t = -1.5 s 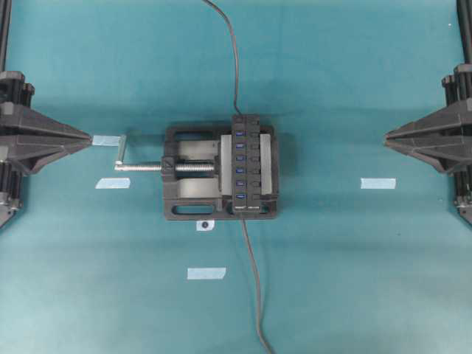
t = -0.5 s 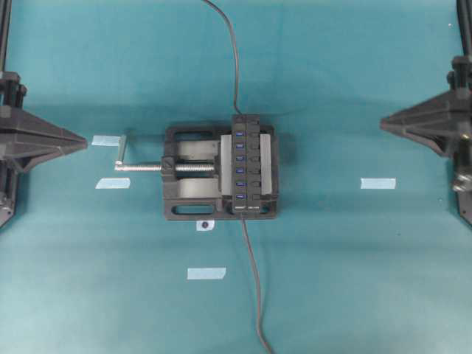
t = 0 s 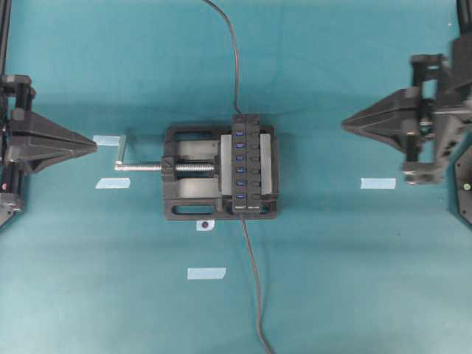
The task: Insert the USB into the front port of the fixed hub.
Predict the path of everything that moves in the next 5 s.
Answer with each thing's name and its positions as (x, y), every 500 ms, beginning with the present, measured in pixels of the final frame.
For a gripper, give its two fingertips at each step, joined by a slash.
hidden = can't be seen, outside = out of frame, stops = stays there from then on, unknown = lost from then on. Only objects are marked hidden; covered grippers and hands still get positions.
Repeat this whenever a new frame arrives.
robot's right gripper: (346, 122)/(346, 122) (311, 121)/(311, 121) (291, 112)/(291, 112) (269, 114)/(269, 114) (259, 118)/(259, 118) (246, 128)/(251, 104) (239, 138)/(249, 97) (235, 136)/(243, 95) (228, 134)/(236, 94) (232, 135)/(239, 95) (232, 131)/(238, 98)

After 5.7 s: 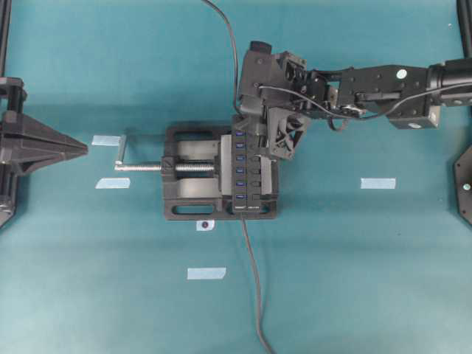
black USB plug with cable: (240, 119) (240, 119) (240, 118) (243, 117) (246, 123) (246, 140) (244, 154) (242, 166) (241, 176) (240, 184) (240, 185)
robot's right gripper: (235, 124)/(239, 103) (235, 119)/(237, 107) (235, 117)/(236, 111) (234, 116)/(235, 111) (240, 123)/(242, 117) (240, 138)/(241, 132) (238, 152)/(239, 147) (233, 166)/(234, 160) (232, 183)/(233, 177) stops

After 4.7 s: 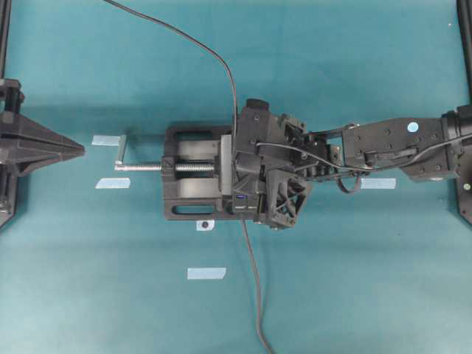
black USB plug with cable: (240, 184) (240, 186) (240, 188) (240, 191) stops
robot's right gripper: (233, 184)/(234, 178) (235, 186)/(236, 180) (235, 187)/(236, 182) (235, 190)/(236, 184) (236, 193)/(237, 187) (237, 194)/(238, 189) (238, 196)/(240, 190) (238, 197)/(239, 191) (240, 202)/(243, 191) (236, 217)/(242, 184) (235, 217)/(242, 178)

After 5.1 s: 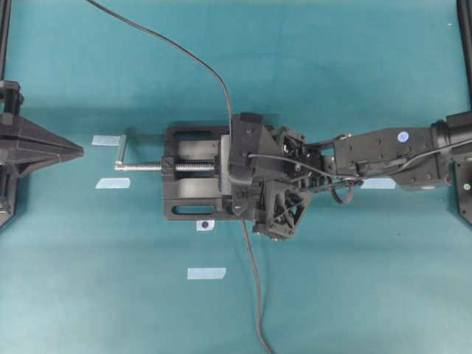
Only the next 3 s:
robot's left gripper: (67, 140)/(66, 142) (66, 140)/(66, 142) (57, 137)/(57, 139) stops
robot's right gripper: (234, 214)/(242, 175) (238, 209)/(246, 170) (247, 208)/(254, 167) stops

